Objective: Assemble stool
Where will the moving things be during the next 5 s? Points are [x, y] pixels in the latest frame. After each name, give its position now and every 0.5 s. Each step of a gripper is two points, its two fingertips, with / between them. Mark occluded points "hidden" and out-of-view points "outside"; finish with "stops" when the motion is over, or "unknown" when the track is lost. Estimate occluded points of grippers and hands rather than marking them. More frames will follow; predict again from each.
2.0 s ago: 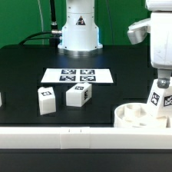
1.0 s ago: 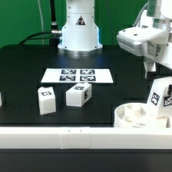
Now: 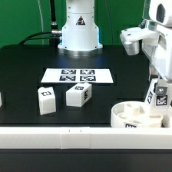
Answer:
white stool leg: [159, 98] [158, 98] [157, 99] [156, 100] [156, 101] [155, 101] [154, 102] [155, 102] [157, 102] [156, 102] [155, 102]
gripper: [160, 93]/[155, 86] [155, 93]/[156, 87] [152, 92]/[159, 87] [149, 92]/[163, 89] [147, 91]/[165, 90] [145, 91]/[165, 92] [148, 91]/[167, 94] [153, 91]/[167, 95] [158, 90]/[167, 95] [159, 90]/[167, 96] [158, 81]/outside

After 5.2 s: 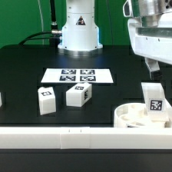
gripper: [158, 81]/outside [148, 78]/outside [145, 80]/outside [144, 82]/outside [145, 85]/outside [148, 89]/[165, 79] [149, 92]/[156, 80] [154, 100]/[156, 86] [157, 98]/[158, 90] [155, 98]/[159, 91] [148, 97]/[160, 92]

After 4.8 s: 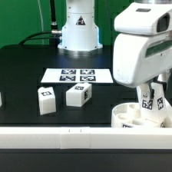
white stool leg: [152, 102] [153, 102] [155, 102] [160, 102] stops
gripper: [150, 98]/[159, 92] [147, 97]/[162, 93] [148, 96]/[166, 94] [152, 94]/[170, 95] [155, 93]/[170, 97] [155, 92]/outside [152, 78]/outside [150, 79]/outside [150, 80]/outside [154, 83]/outside [160, 86]/outside

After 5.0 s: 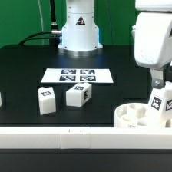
white stool leg: [161, 103] [161, 103] [161, 103] [161, 103] [160, 102] [157, 102] [154, 102] [153, 101] [152, 103] [143, 102] [140, 102]
round white stool seat: [140, 119] [140, 119] [140, 119] [140, 119] [139, 119] [134, 118] [132, 116] [137, 112] stops
gripper: [160, 86]/outside [166, 88]/[164, 77] outside/[158, 81] outside/[151, 85] [166, 95]/[155, 88] [154, 95]/[150, 88] [149, 94]/[152, 88] [144, 93]/[156, 87] [143, 92]/[159, 89] [135, 90]/[154, 91] [127, 88]/[156, 92]

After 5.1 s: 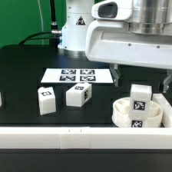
gripper: [123, 85]/[158, 90] [97, 63]/[133, 64] [96, 64]/[132, 65] [72, 67]/[104, 69] [53, 72]/[83, 74] [52, 76]/[79, 78] [54, 75]/[81, 78] [54, 79]/[81, 82] [59, 84]/[87, 87] [65, 90]/[92, 93] [65, 94]/[92, 97]

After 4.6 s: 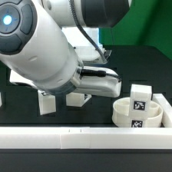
white stool leg: [79, 95] [79, 95] [80, 95] [81, 94] [84, 90] [90, 82] [96, 74] [103, 72] [115, 74] [129, 66] [136, 69]
white stool leg: [47, 101] [44, 101] [42, 101] stops
gripper: [65, 91]/[92, 94] [65, 94]/[92, 97] [66, 97]/[91, 100] [72, 98]/[85, 99] [73, 87]/[87, 89] [76, 68]/[91, 69] [80, 72]/[96, 73] [92, 67]/[109, 68] [107, 67]/[124, 66] [121, 55]/[138, 53] [127, 59]/[144, 57]

